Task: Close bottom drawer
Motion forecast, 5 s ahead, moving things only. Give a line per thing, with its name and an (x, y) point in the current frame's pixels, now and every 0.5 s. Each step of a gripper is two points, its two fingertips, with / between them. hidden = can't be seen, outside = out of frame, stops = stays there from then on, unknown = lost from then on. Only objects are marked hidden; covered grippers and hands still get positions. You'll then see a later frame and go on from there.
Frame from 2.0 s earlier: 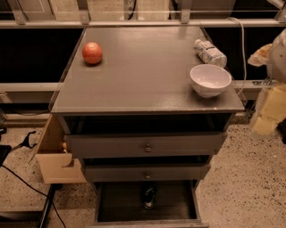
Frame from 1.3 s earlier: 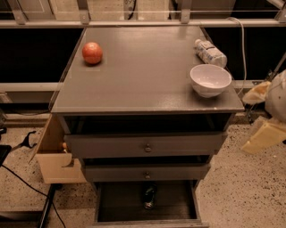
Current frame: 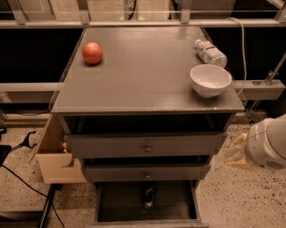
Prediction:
robot gripper with yellow fingers: (226, 156)/(226, 162) (225, 181)/(224, 187) (224, 206)/(223, 212) (222, 222)/(222, 224) outside outside outside outside outside outside outside

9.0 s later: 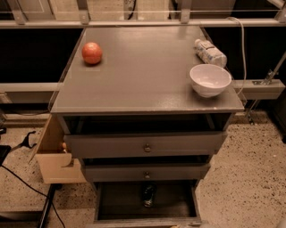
robot gripper with yellow fingers: (172, 226)/(170, 226) (167, 226)/(165, 226) (164, 225)/(163, 226) (164, 225)/(162, 226) (163, 226)/(162, 226) (162, 226)/(161, 226) (161, 226)/(160, 226) (160, 226)/(159, 226) stops

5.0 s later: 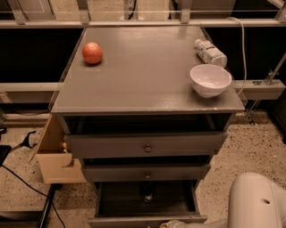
grey wooden drawer: (147, 202) (147, 202) (147, 202) (147, 202) (147, 201) (147, 198) (147, 194) (147, 190) (147, 188) (147, 186) (147, 184)
dark green can: (148, 191) (148, 191) (148, 191) (148, 191) (148, 189) (148, 186) (148, 181) (147, 176) hidden hidden hidden
robot gripper with yellow fingers: (162, 224)/(160, 226) (161, 224)/(160, 226) (161, 224)/(160, 226) (161, 224)/(160, 226) (161, 222)/(159, 224) (160, 217)/(158, 220) (158, 211)/(156, 213) (157, 205)/(154, 208) (157, 201)/(154, 204) (158, 198)/(155, 200) (158, 195)/(155, 197)

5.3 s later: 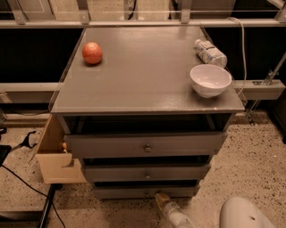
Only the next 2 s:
robot gripper with yellow fingers: (158, 193)/(155, 195) (158, 193)/(155, 195) (159, 196)/(157, 199) (162, 202)/(160, 205) (166, 208)/(164, 211)

